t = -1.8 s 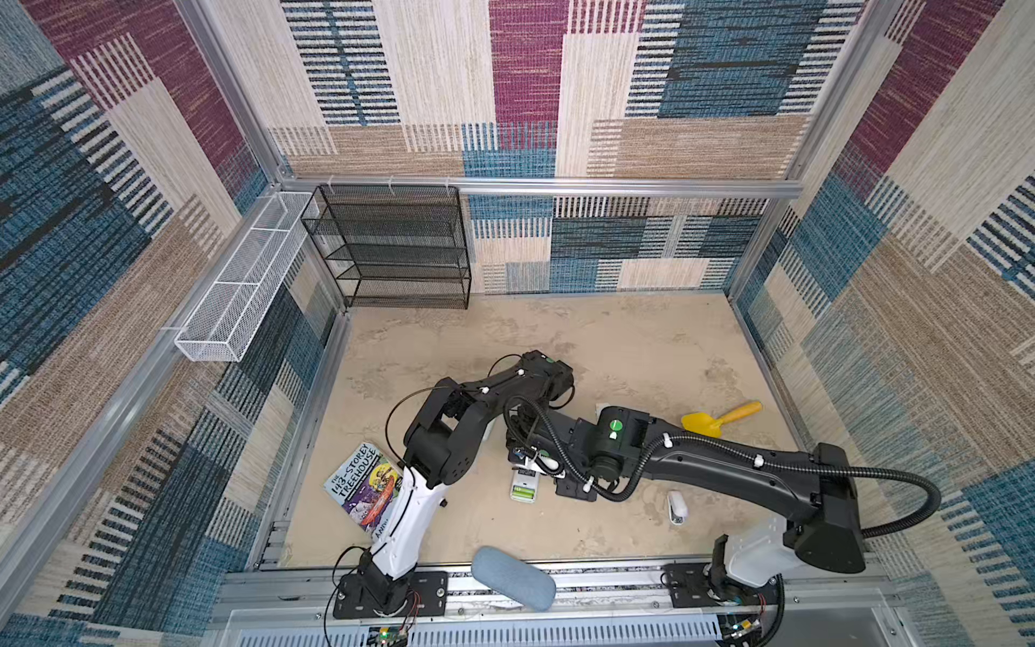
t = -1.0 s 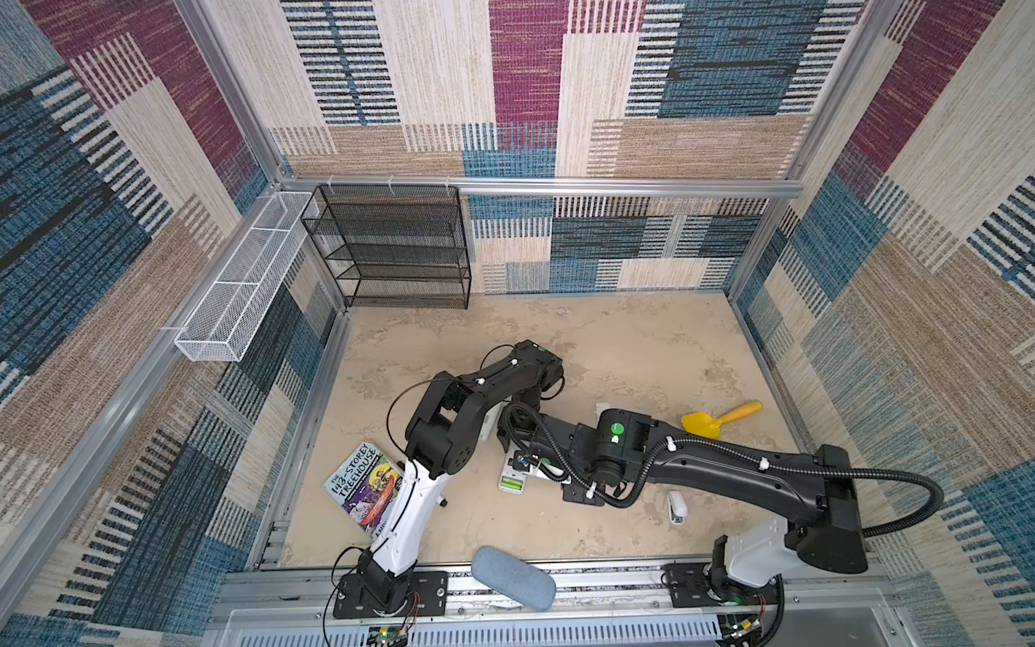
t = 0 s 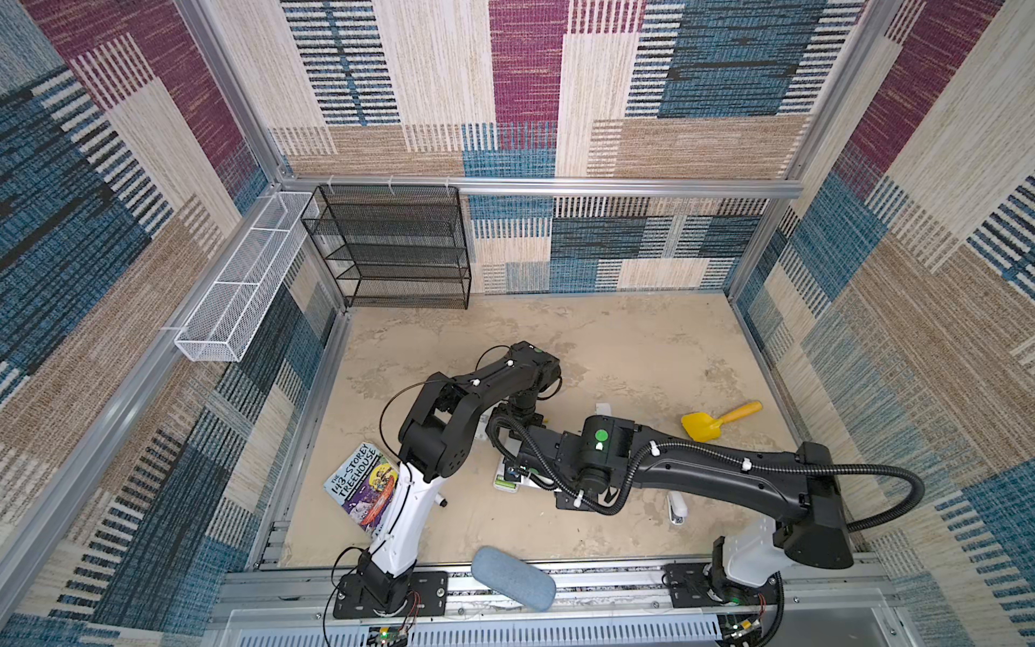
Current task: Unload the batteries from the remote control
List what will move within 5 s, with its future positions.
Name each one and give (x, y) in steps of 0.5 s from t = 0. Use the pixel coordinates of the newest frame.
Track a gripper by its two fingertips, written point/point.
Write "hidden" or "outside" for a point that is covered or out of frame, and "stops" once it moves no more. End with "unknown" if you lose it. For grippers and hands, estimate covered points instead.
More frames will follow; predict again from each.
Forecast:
green battery: (506, 480) (506, 480) hidden (485, 484) hidden hidden hidden hidden hidden hidden hidden
robot's left gripper: (495, 447)/(526, 457) (503, 451)/(527, 460) (504, 451)/(526, 460) (503, 450)/(525, 459) (473, 451)/(492, 466) (491, 448)/(512, 458) (507, 437)/(528, 445) (507, 437)/(528, 445) (506, 437)/(528, 445) (499, 434)/(529, 446) (503, 425)/(534, 435)
robot's right gripper: (569, 487)/(569, 474) (571, 487)/(571, 474) (565, 487)/(565, 473) (563, 490)/(563, 477) (564, 489)/(564, 476) (560, 481)/(560, 468) (564, 484)/(564, 472) (567, 481)/(567, 468) (566, 478)/(566, 466) (558, 474)/(558, 461) (540, 474)/(541, 461)

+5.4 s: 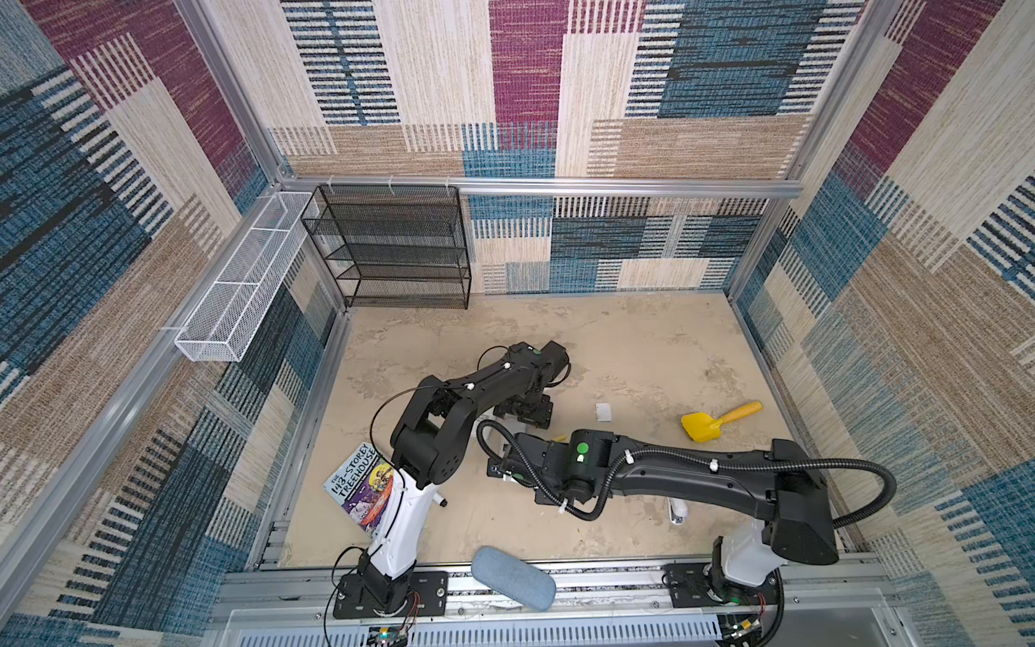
black and yellow screwdriver: hidden (524, 471) hidden hidden hidden (558, 445) (563, 448) (570, 452) (568, 454) stops
robot's left gripper: (504, 416)/(536, 425) (503, 414)/(533, 422) (497, 412)/(525, 422) (492, 405)/(522, 415) (484, 417)/(513, 428) (479, 417)/(513, 430) (478, 426)/(509, 445) (464, 420)/(496, 439) (483, 446)/(509, 472) (487, 452)/(511, 476) (493, 457)/(511, 473)
robot's right gripper: (546, 475)/(547, 463) (554, 478)/(556, 465) (545, 485)/(547, 472) (568, 488)/(571, 475) (580, 475)/(583, 463) (568, 451)/(574, 440) (566, 466)/(574, 458) (584, 469)/(593, 461) (582, 471)/(591, 463) (578, 474)/(587, 467) (576, 478)/(584, 471)

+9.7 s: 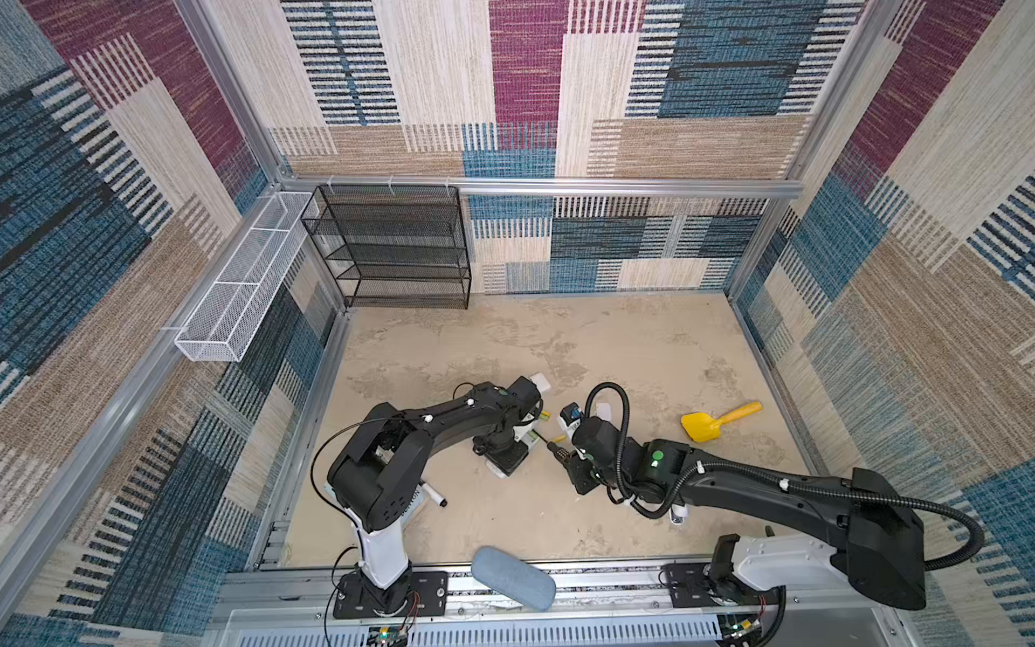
black and yellow screwdriver: (561, 456) (558, 463) (553, 459) hidden hidden (558, 451) (570, 438) (589, 432) stops
green battery: (527, 438) (529, 437) (529, 437) hidden hidden hidden (551, 411) stops
robot's left gripper: (493, 456)/(511, 471) (493, 456)/(511, 471) (492, 458)/(512, 471) (493, 458)/(513, 471) (492, 459)/(513, 472) (491, 460)/(512, 473) (486, 458)/(513, 474) (483, 437)/(518, 458) (479, 414)/(517, 433) (441, 400)/(483, 411) (389, 402)/(432, 402)
robot's right gripper: (565, 462)/(573, 457) (563, 470)/(572, 465) (559, 473)/(568, 467) (555, 477)/(564, 471) (558, 471)/(567, 465) (559, 461)/(568, 456) (571, 452)/(581, 447) (601, 442)/(611, 440) (600, 459)/(610, 457) (580, 460)/(614, 452) (627, 387)/(667, 384)

